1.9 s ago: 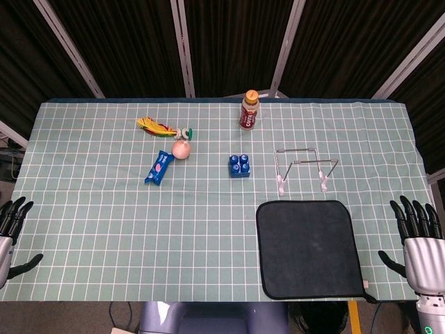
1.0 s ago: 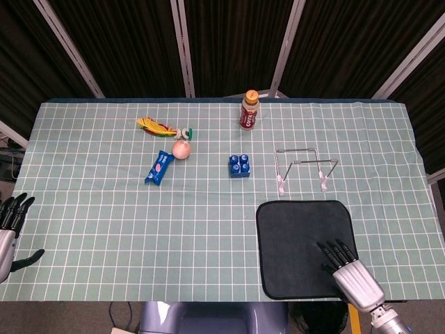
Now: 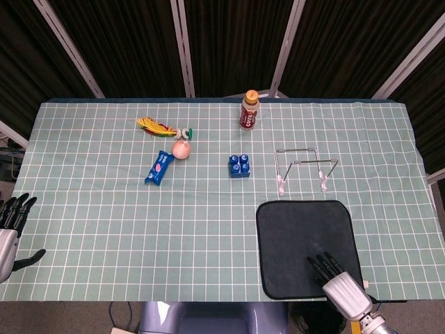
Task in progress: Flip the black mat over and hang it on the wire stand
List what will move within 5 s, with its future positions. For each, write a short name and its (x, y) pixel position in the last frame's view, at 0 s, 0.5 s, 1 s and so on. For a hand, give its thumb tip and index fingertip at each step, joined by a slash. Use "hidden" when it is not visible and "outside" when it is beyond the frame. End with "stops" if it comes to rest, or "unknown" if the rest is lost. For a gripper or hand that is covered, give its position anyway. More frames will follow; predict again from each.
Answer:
black and blue cloth mat: (309, 250) (309, 250) (309, 249) (307, 250) (305, 241) (304, 233) (304, 229) (305, 225) stops
right robot hand: (316, 278)/(308, 258) (315, 277)/(307, 258) (314, 275)/(307, 257) (311, 266)/(304, 250) (306, 235)/(302, 219) (304, 214)/(302, 199) (304, 203)/(304, 193) (306, 198)/(308, 192) (307, 200)/(309, 194) (309, 202)/(311, 196) (311, 207)/(306, 196)

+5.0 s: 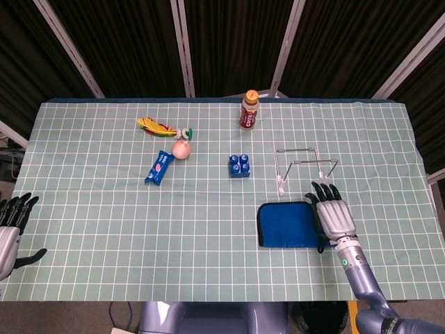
right robot hand: (311, 207)/(306, 196) (314, 219)/(310, 204) (316, 224)/(311, 208) (320, 223)/(318, 207) (332, 222)/(334, 198) (341, 217)/(344, 204) (346, 215)/(356, 184) (324, 222)/(319, 186) (281, 211)/(273, 201) (266, 214)/(257, 198) (256, 219)/(245, 205)

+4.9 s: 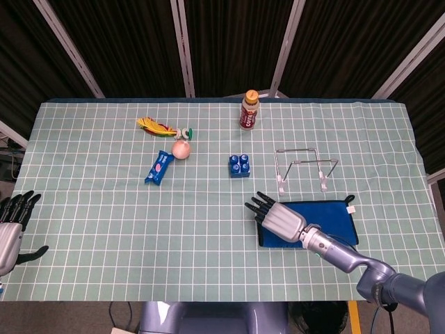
black and blue cloth mat: (307, 224) (307, 224) (307, 224) (307, 224) (308, 224) (310, 224) (309, 223) (306, 216) (303, 199) (307, 187) (317, 191)
left robot hand: (48, 247)/(40, 195) (49, 247)/(42, 195) (50, 247)/(43, 195) (50, 247)/(44, 196) (51, 248)/(44, 196) (51, 248)/(45, 196) (51, 247)/(45, 196) (48, 248)/(40, 196) (45, 249)/(35, 196) (43, 250)/(32, 196) (41, 250)/(31, 196)
right robot hand: (257, 219)/(246, 205) (253, 223)/(242, 209) (254, 223)/(243, 210) (256, 225)/(245, 212) (259, 225)/(248, 212) (263, 226)/(250, 213) (266, 225)/(261, 214) (284, 213)/(281, 198) (304, 194)/(302, 175) (320, 182)/(322, 162) (328, 181)/(332, 163)

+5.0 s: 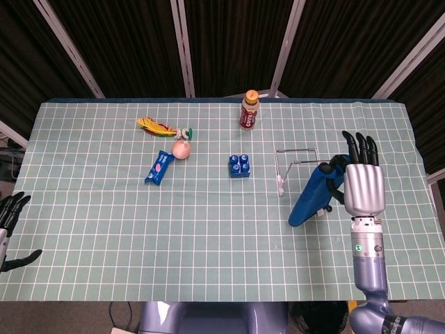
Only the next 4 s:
black and blue cloth mat: (317, 191) (310, 180) (310, 174) (309, 168) (305, 164) (304, 161) (306, 176) stops
left robot hand: (41, 250)/(31, 196) (40, 248)/(29, 194) (41, 246)/(30, 193) (42, 245)/(31, 192) (40, 244)/(29, 191) (40, 242)/(29, 191) (43, 242)/(33, 191) (45, 243)/(35, 191) (49, 248)/(42, 196)
right robot hand: (328, 181)/(332, 163) (325, 169)/(329, 149) (325, 154)/(330, 138) (323, 141)/(327, 127) (311, 130)/(316, 118) (307, 127)/(311, 115) (306, 142)/(317, 98) (312, 147)/(326, 99) (349, 197)/(366, 145)

